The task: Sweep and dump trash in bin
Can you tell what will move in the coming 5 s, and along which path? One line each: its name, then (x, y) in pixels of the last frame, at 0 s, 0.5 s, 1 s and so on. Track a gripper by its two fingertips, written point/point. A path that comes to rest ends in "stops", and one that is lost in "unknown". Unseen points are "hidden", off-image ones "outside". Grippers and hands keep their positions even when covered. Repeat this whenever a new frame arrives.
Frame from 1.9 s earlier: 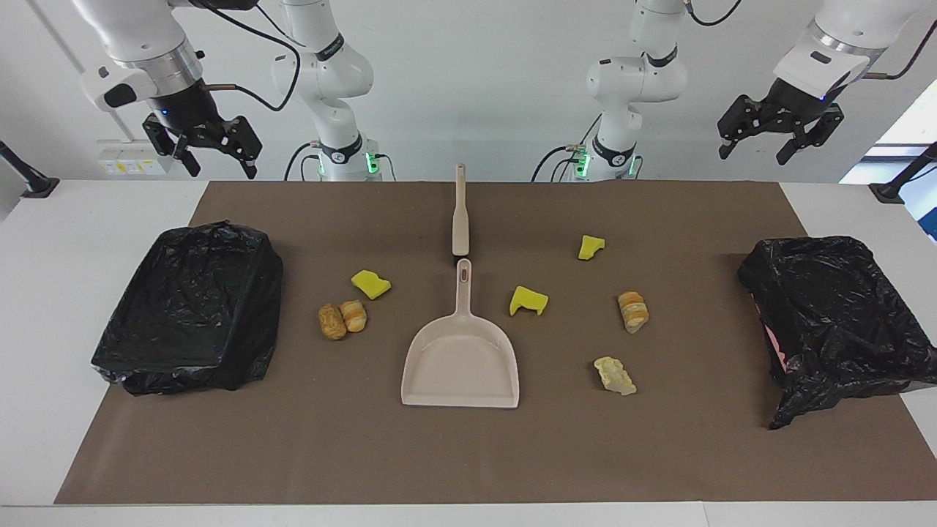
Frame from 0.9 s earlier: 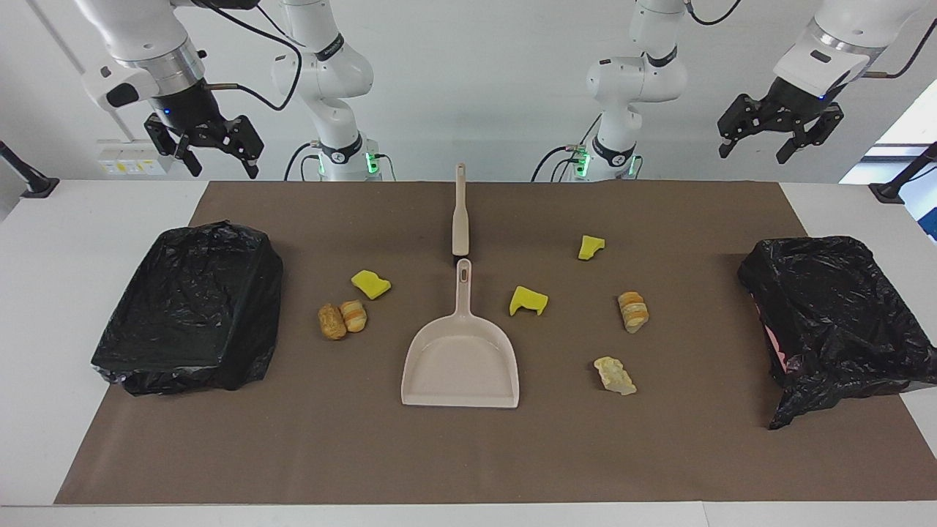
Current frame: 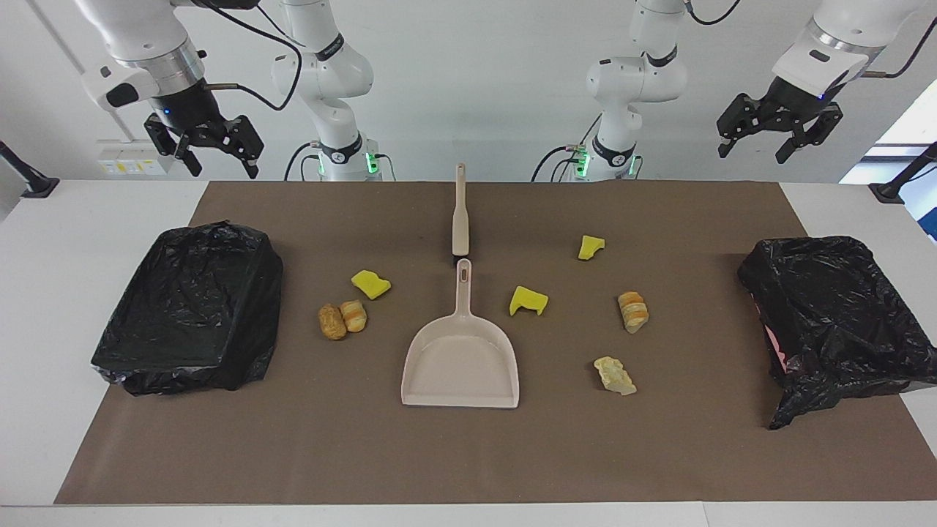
robot's left gripper: (726, 154)/(779, 158) (715, 153)/(769, 159) (674, 164)/(727, 173) (608, 170)/(657, 180) (555, 178)/(599, 187) (504, 178)/(544, 186) (469, 184)/(504, 190) (459, 187)/(493, 192) (450, 183)/(484, 189) (448, 191)/(477, 194) (452, 193)/(472, 195)
robot's right gripper: (200, 173)/(253, 175) (200, 173)/(253, 175) (204, 173)/(256, 175) (235, 193)/(286, 195) (255, 212)/(306, 214) (253, 212)/(303, 214) (254, 210)/(304, 212) (261, 213)/(310, 215) (295, 249)/(342, 251) (319, 258)/(364, 260) (323, 259)/(368, 261)

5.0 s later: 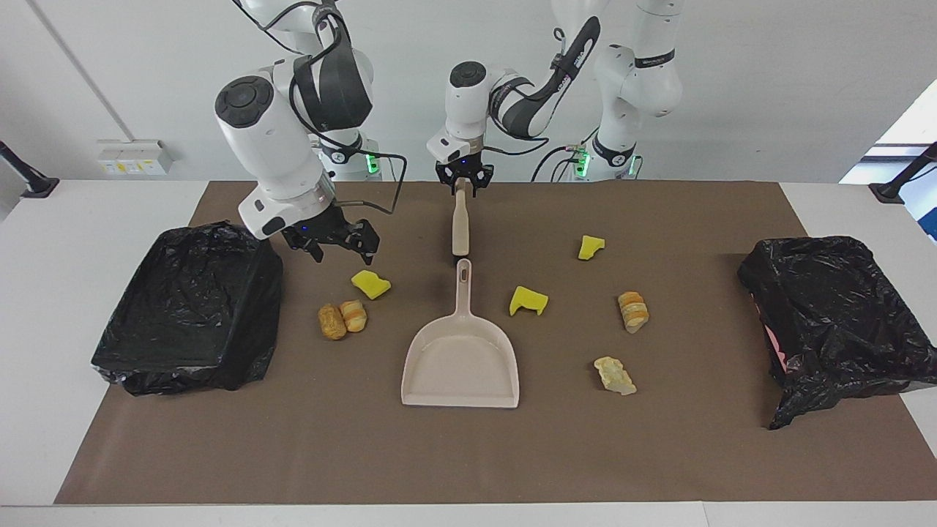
beige hand brush: (460, 218) (473, 225) (513, 259) (561, 276) (587, 248) (606, 227) (600, 211) (591, 211) (593, 235) (598, 260) (593, 274)
beige dustpan: (460, 354) (460, 354) (460, 354) (460, 354) (460, 354) (460, 354) (460, 354) (463, 356) (477, 357) (477, 340) (473, 311)
notched yellow sponge piece: (529, 300) (529, 300) (542, 308) (589, 321) (597, 312) (596, 312) (596, 312) (596, 312) (596, 312) (596, 313) (590, 322)
small yellow-green sponge piece: (590, 246) (590, 246) (590, 246) (590, 246) (590, 246) (590, 246) (590, 246) (590, 246) (591, 260) (585, 283) (577, 297)
striped croissant: (632, 310) (632, 310) (632, 310) (632, 310) (632, 310) (632, 310) (632, 310) (632, 310) (632, 310) (630, 318) (627, 333)
robot's left gripper: (452, 193)/(472, 195) (467, 194)/(477, 194) (503, 225)/(512, 224) (544, 239)/(554, 238) (569, 207)/(579, 206) (576, 195)/(584, 190) (573, 184)/(579, 177) (557, 196)/(562, 188) (553, 223)/(556, 215) (565, 249)/(570, 242) (563, 248)/(571, 243)
robot's right gripper: (323, 259)/(368, 261) (323, 259)/(368, 262) (323, 259)/(368, 262) (370, 261)/(415, 264) (426, 270)/(469, 273) (444, 281)/(484, 283) (446, 281)/(478, 283) (456, 284)/(470, 285) (450, 290)/(463, 287) (410, 294)/(421, 285) (397, 292)/(401, 280)

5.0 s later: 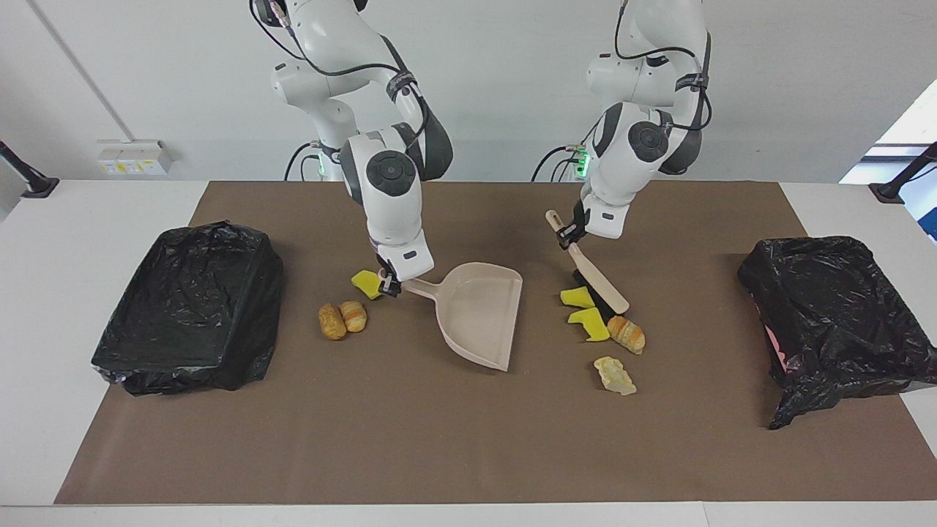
beige hand brush: (593, 274) (588, 278) (580, 278) (566, 276) (543, 269) (547, 269) (610, 297) (657, 330) (648, 342) (586, 322) (534, 299)
notched yellow sponge piece: (590, 322) (583, 332) (574, 337) (564, 338) (551, 338) (549, 338) (549, 338) (549, 338) (543, 336) (524, 329) (491, 325)
small yellow-green sponge piece: (577, 297) (569, 301) (558, 302) (545, 300) (526, 299) (523, 302) (523, 303) (521, 304) (517, 303) (515, 298) (486, 295)
striped croissant: (627, 334) (624, 339) (624, 340) (624, 340) (624, 340) (624, 340) (624, 340) (624, 340) (609, 334) (559, 315) (513, 295)
pale bread scrap: (615, 376) (615, 376) (615, 376) (615, 376) (615, 376) (615, 376) (615, 376) (615, 376) (601, 370) (555, 351) (511, 331)
robot's left gripper: (563, 248)/(571, 243) (566, 247)/(575, 245) (567, 246)/(576, 246) (562, 243)/(571, 245) (535, 231)/(545, 233) (527, 224)/(537, 225) (598, 251)/(609, 252) (653, 290)/(665, 291) (650, 304)/(661, 305) (592, 289)/(603, 291) (536, 258)/(546, 261)

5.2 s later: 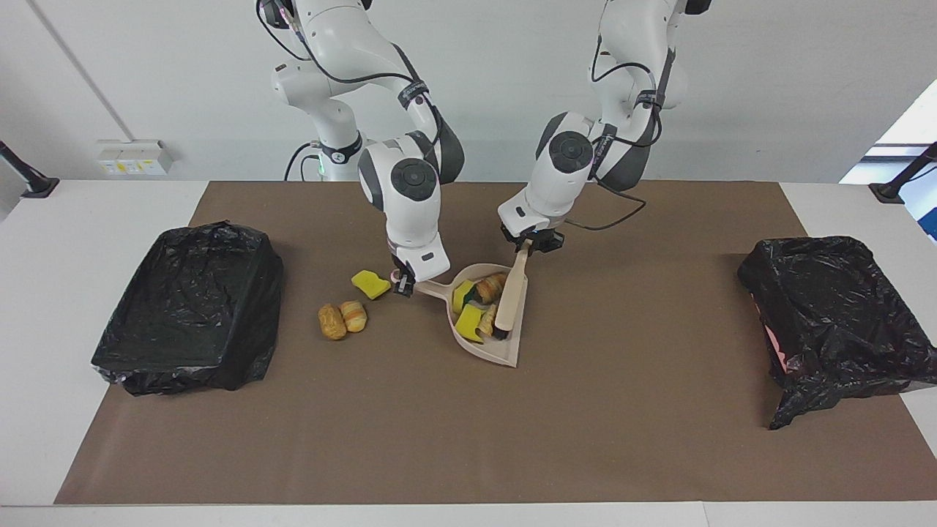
beige hand brush: (512, 288) (529, 280) (535, 267) (531, 250) (499, 220) (482, 204) stops
beige dustpan: (480, 309) (479, 309) (470, 315) (447, 321) (363, 318) (249, 287) (179, 266) (145, 262) (130, 263) (118, 256) (116, 240)
notched yellow sponge piece: (470, 324) (472, 325) (459, 331) (432, 337) (342, 333) (226, 301) (163, 280) (149, 281) (162, 288) (195, 290) (197, 295)
small yellow-green sponge piece: (464, 294) (463, 296) (452, 300) (430, 304) (352, 296) (244, 263) (176, 245) (144, 249) (153, 257) (169, 261) (192, 262)
striped croissant: (492, 285) (493, 287) (485, 293) (466, 299) (393, 297) (286, 267) (217, 246) (186, 242) (187, 248) (190, 252) (190, 258)
pale bread scrap: (492, 322) (500, 328) (487, 336) (462, 344) (376, 344) (260, 313) (193, 289) (177, 279) (186, 279) (214, 275) (214, 275)
robot's left gripper: (518, 251)/(528, 254) (528, 243)/(539, 245) (541, 232)/(551, 232) (520, 215)/(530, 214) (490, 185)/(500, 185) (473, 171)/(482, 172) (471, 172)/(480, 172) (473, 174)/(483, 174) (471, 183)/(504, 183) (509, 210)/(548, 212) (581, 211)/(629, 215)
robot's right gripper: (408, 293)/(413, 281) (408, 293)/(413, 281) (408, 293)/(412, 281) (374, 295)/(381, 283) (287, 279)/(299, 268) (171, 240)/(185, 228) (81, 222)/(95, 211) (34, 235)/(44, 222) (21, 254)/(24, 239) (3, 253)/(3, 238) outside

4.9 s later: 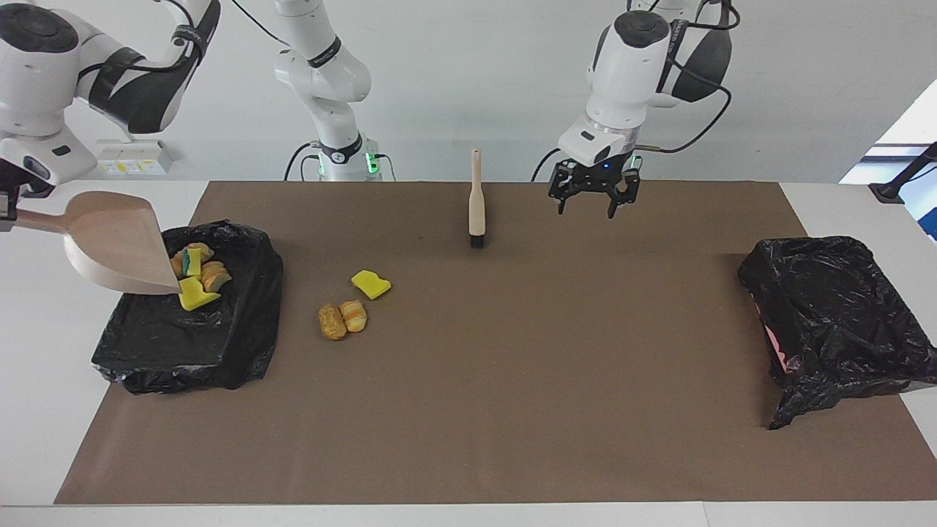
beige dustpan: (108, 240) (153, 257) (232, 299) (317, 330) (395, 342) (441, 343) (467, 352) (485, 362) (490, 363) stops
robot's left gripper: (559, 212)/(604, 216) (651, 188)/(705, 193) (699, 169)/(757, 175) (717, 169)/(774, 175) (716, 164)/(772, 170) (716, 164)/(772, 170) (716, 164)/(772, 170) (716, 164)/(772, 170) (716, 164)/(772, 170) (715, 163)/(771, 170) (708, 169)/(764, 176)
robot's right gripper: outside (34, 209)/(43, 194) (154, 234)/(171, 224) (281, 269)/(298, 263) (384, 291)/(395, 289) (433, 277)/(437, 276) (465, 284)/(469, 283) (484, 305)/(487, 304) (489, 307)/(493, 307) (469, 315)/(494, 312) (444, 262)/(487, 256)

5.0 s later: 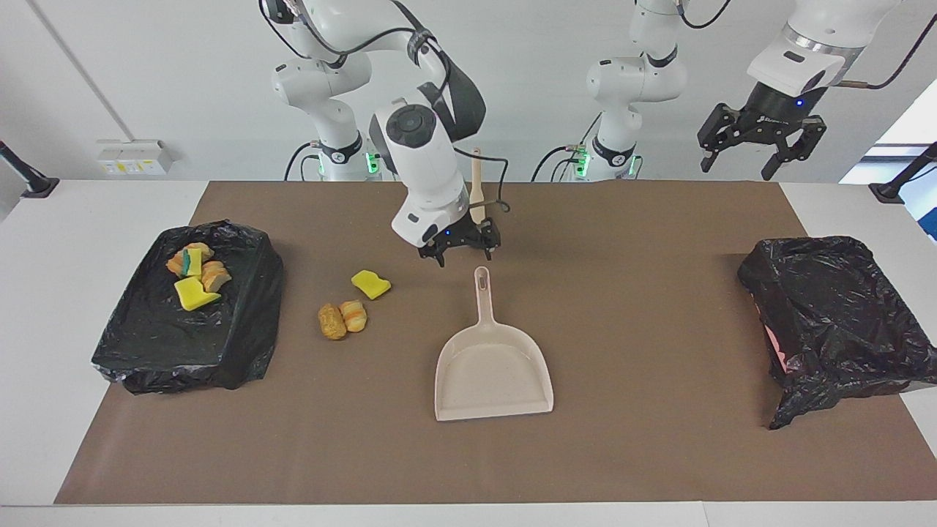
beige hand brush: (476, 203) (476, 203) (476, 203) (476, 203) hidden hidden (470, 202) (448, 205) (406, 209) (321, 253) (313, 289)
beige dustpan: (492, 367) (492, 367) (492, 367) (492, 367) (492, 367) (492, 367) (492, 367) (496, 371) (504, 378) (504, 346) (499, 318)
robot's left gripper: (708, 169)/(764, 176) (630, 194)/(684, 205) (547, 233)/(596, 242) (485, 268)/(528, 273) (468, 296)/(508, 296) (465, 305)/(506, 303) (467, 309)/(504, 307) (477, 314)/(494, 313) (502, 320)/(517, 322) (528, 292)/(540, 299) (538, 280)/(546, 289)
robot's right gripper: (444, 260)/(486, 254) (441, 191)/(481, 189) (455, 170)/(490, 169) (462, 173)/(495, 173) (460, 171)/(491, 172) (464, 169)/(488, 169) (472, 171)/(481, 171) (457, 158)/(466, 159) (406, 165)/(416, 166) (315, 207)/(326, 208) (299, 245)/(311, 245)

